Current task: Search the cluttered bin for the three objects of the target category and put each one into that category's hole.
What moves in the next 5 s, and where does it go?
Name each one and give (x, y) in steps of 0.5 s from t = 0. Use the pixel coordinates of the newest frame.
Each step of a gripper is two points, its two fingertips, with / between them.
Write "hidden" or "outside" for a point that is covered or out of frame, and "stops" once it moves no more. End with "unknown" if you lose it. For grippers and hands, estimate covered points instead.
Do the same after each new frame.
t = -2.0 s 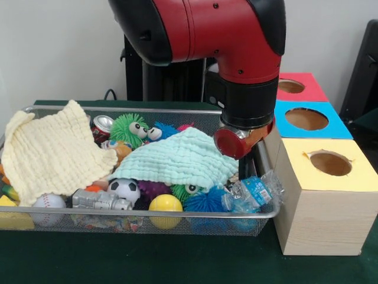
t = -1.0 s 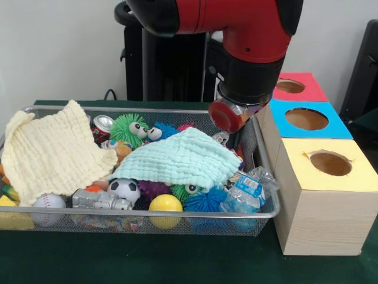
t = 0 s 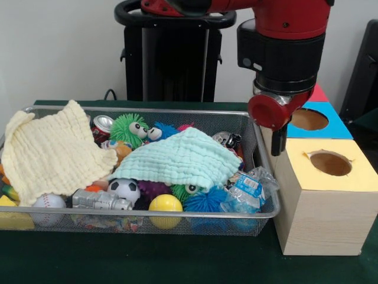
gripper: (278, 153)/(278, 153) (295, 154)/(295, 154) (299, 153)/(299, 153) (305, 144)/(295, 158) (305, 144)/(296, 158) (292, 152)/(285, 165) (276, 157)/(270, 168) (267, 161)/(260, 173) (267, 174)/(261, 187) (266, 178)/(260, 191) (241, 178)/(237, 190)

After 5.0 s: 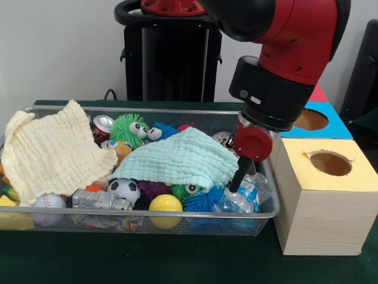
gripper: (241, 178)/(237, 190) (230, 180)/(226, 192) (231, 184)/(225, 197) (223, 186)/(216, 199) (223, 185)/(214, 197) (225, 173)/(215, 186) (227, 163)/(215, 176) (225, 164)/(212, 176) (225, 169)/(211, 182) (233, 176)/(220, 189) (238, 178)/(226, 192)

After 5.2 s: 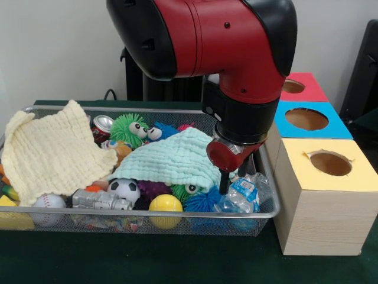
gripper: (239, 179)/(227, 192) (241, 178)/(228, 192) (242, 178)/(230, 192) (243, 178)/(230, 192) (243, 178)/(231, 192) (245, 178)/(233, 192) (236, 184)/(236, 184) (236, 184)/(236, 184) (237, 182)/(237, 182) stops

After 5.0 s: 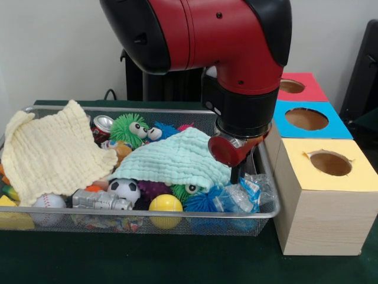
crushed clear plastic bottle with blue label: (245, 195) (245, 195) (251, 184) (259, 166) (258, 146) (253, 130) (255, 123) (256, 117) (254, 111) (247, 106) (240, 104)
gripper: (238, 181)/(238, 181) (240, 180)/(240, 180) (250, 169)/(250, 169) (257, 144)/(257, 144) (253, 122)/(253, 122) (252, 108)/(252, 108) (254, 104)/(254, 104) (252, 99)/(252, 99) (250, 93)/(250, 93) (241, 90)/(241, 90) (238, 90)/(238, 90)

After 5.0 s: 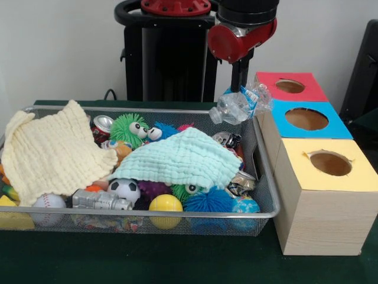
crushed clear plastic bottle with blue label: (240, 104) (241, 104) (245, 104) (254, 103) (267, 101) (290, 99) (310, 108) (307, 115) (303, 116) (302, 117) (299, 114)
gripper: (238, 90)/(238, 90) (239, 90)/(239, 90) (243, 90)/(243, 90) (249, 90)/(249, 90) (264, 87)/(264, 87) (288, 85)/(288, 85) (308, 94)/(308, 94) (304, 104)/(304, 104) (293, 105)/(293, 105) (289, 108)/(289, 108) (287, 107)/(287, 107)

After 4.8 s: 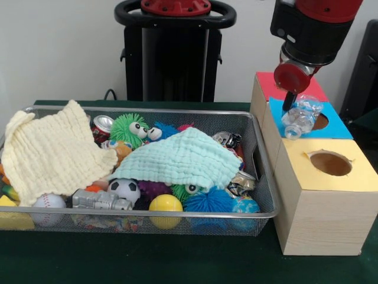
crushed clear plastic bottle with blue label: (302, 117) (295, 109) (290, 100) (292, 93) (289, 88) (291, 89) (296, 91) (305, 89) (319, 88) (323, 92) (324, 97)
gripper: (288, 108)/(288, 108) (285, 101)/(285, 101) (284, 88)/(284, 88) (290, 82)/(290, 82) (286, 74)/(286, 74) (288, 76)/(288, 76) (293, 77)/(293, 77) (301, 76)/(301, 76) (317, 75)/(317, 75) (323, 80)/(323, 80) (321, 85)/(321, 85)

